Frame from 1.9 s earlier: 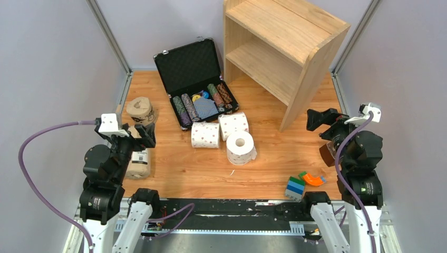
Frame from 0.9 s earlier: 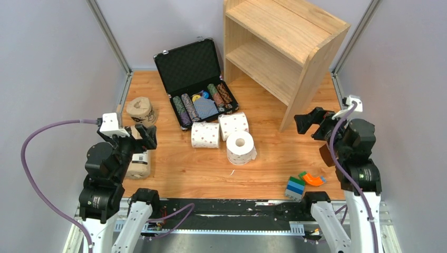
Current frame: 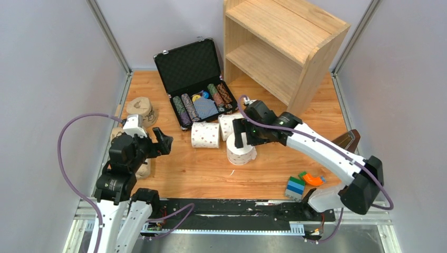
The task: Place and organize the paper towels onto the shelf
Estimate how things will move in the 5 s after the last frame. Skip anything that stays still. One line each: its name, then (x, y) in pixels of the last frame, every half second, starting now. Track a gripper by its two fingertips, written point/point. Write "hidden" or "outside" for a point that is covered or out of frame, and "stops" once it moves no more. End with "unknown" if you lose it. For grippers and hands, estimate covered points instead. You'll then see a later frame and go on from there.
white dotted paper roll: (240, 148) (240, 148) (240, 148) (238, 123) hidden hidden hidden hidden hidden hidden hidden
robot's right gripper: (236, 145)/(256, 142) (225, 147)/(241, 142) (229, 149)/(235, 147) (229, 131)/(236, 128) (237, 74)/(244, 71) (240, 50)/(246, 47) (235, 48)/(244, 42) (235, 44)/(244, 38) (231, 47)/(241, 39) (223, 48)/(236, 37) (212, 51)/(228, 35)

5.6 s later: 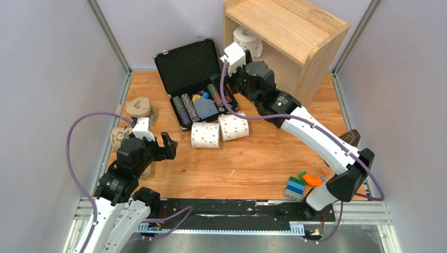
robot's left gripper: (157, 142)/(177, 142) (158, 142)/(178, 143) (160, 142)/(180, 143) (158, 140)/(178, 141) (148, 134)/(170, 134) (146, 138)/(168, 136) (146, 141)/(167, 139) stops
robot's right gripper: (215, 81)/(236, 65) (225, 121)/(245, 113) (218, 135)/(236, 124) (216, 133)/(233, 121) (216, 134)/(232, 121) (221, 132)/(237, 120) (221, 128)/(236, 116) (225, 124)/(236, 115) (226, 121)/(234, 117) (242, 126)/(253, 124) (231, 115)/(246, 110)

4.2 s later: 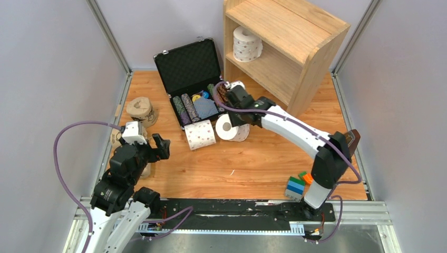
white dotted paper roll: (233, 127) (237, 125) (242, 123) (243, 122) (241, 112) (246, 83) (260, 61) hidden (257, 62) stops
robot's right gripper: (234, 122)/(242, 119) (238, 125)/(253, 121) (227, 114)/(242, 110) (231, 119)/(243, 117) (234, 118)/(239, 116) (234, 76)/(241, 74) (253, 58)/(260, 56) (251, 57)/(258, 55) (249, 59)/(259, 55) (247, 57)/(259, 52) (228, 67)/(240, 59)

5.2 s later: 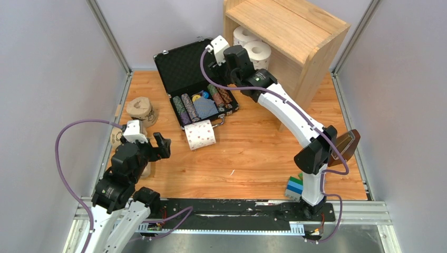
white dotted paper roll: (200, 134) (200, 134) (200, 134) (200, 134) (200, 134) (200, 134) (200, 134) (198, 135) (198, 136) (210, 136) (224, 141)
robot's left gripper: (149, 141)/(169, 139) (149, 141)/(169, 139) (149, 141)/(170, 139) (150, 141)/(170, 139) (152, 141)/(172, 140) (154, 141)/(174, 141) (155, 141)/(175, 141) stops
robot's right gripper: (223, 74)/(234, 65) (236, 79)/(248, 71) (239, 75)/(252, 67) (233, 77)/(248, 67) (219, 104)/(236, 97) (210, 125)/(223, 124) (205, 130)/(216, 131) (200, 132)/(208, 133) (202, 133)/(205, 133) (212, 134)/(216, 133) (221, 141)/(227, 138)

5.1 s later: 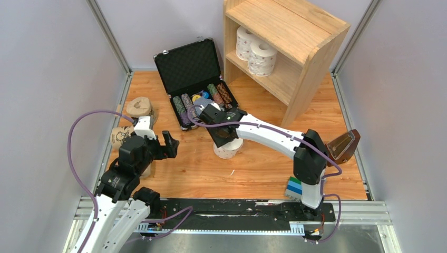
white dotted paper roll: (228, 143) (230, 145) (231, 145) (239, 118) (269, 82) (281, 76) (280, 79) (280, 82) (281, 78) (282, 74) (284, 72)
robot's right gripper: (221, 143)/(227, 139) (220, 147)/(229, 141) (221, 145)/(227, 142) (228, 121)/(234, 118) (259, 88)/(266, 85) (273, 73)/(280, 70) (271, 76)/(279, 73) (273, 75)/(281, 72) (272, 69)/(279, 66) (271, 65)/(277, 62) (272, 63)/(279, 61)

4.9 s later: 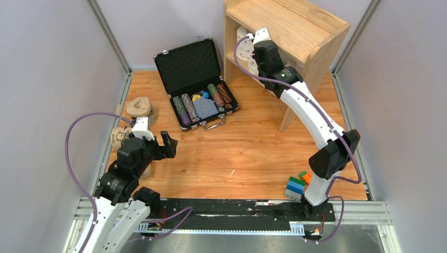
brown wrapped paper roll: (138, 162) (138, 162) (138, 162) (138, 162) (138, 162) (138, 162) (139, 161) (155, 159) (193, 155) stops
robot's left gripper: (156, 141)/(177, 140) (156, 141)/(177, 140) (156, 141)/(177, 140) (154, 141)/(174, 140) (144, 148)/(166, 141) (127, 157)/(147, 145) (124, 158)/(140, 143) (141, 154)/(155, 139) (175, 152)/(188, 139) (179, 156)/(194, 146) (189, 155)/(206, 148)
robot's right gripper: (272, 64)/(279, 61) (271, 64)/(282, 60) (262, 64)/(281, 57) (236, 102)/(257, 89) (236, 120)/(255, 110) (237, 137)/(255, 127) (236, 138)/(253, 127) (236, 138)/(253, 128) (234, 140)/(250, 130) (231, 142)/(247, 133) (228, 143)/(244, 134)

